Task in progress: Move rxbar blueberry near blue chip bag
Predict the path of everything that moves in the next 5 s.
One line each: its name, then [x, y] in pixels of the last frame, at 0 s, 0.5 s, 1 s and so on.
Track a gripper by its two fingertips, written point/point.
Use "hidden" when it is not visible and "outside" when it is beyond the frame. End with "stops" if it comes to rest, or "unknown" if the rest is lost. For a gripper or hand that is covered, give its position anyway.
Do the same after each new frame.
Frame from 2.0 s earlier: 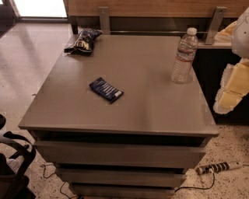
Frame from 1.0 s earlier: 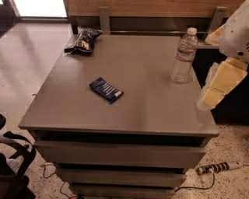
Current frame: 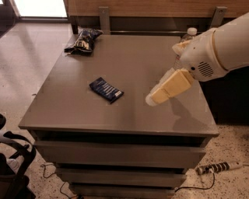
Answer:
white robot gripper with yellow fingers: [149, 101]/[173, 47] [131, 96]/[160, 51] [118, 93]/[151, 54] [108, 94]/[143, 58] [103, 99]/[138, 64] [98, 103]/[132, 71] [93, 107]/[128, 76] [91, 106]/[126, 78] [90, 104]/[124, 78] [93, 98]/[118, 80] [101, 90]/[113, 81]

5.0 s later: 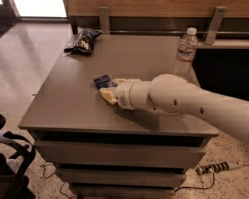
dark blue rxbar blueberry bar: [110, 87] [109, 85] [110, 73] [112, 60] [112, 49] [110, 43] [108, 39] [105, 39] [101, 39] [100, 40] [100, 41]
white robot gripper with yellow fingers: [101, 90]/[113, 81] [101, 87]/[111, 79] [103, 74]/[113, 68] [106, 59]/[115, 55] [106, 48]/[114, 44] [104, 41]/[112, 38] [102, 37]/[109, 34] [99, 36]/[107, 34] [95, 36]/[103, 33] [94, 37]/[102, 35] [92, 38]/[103, 35]

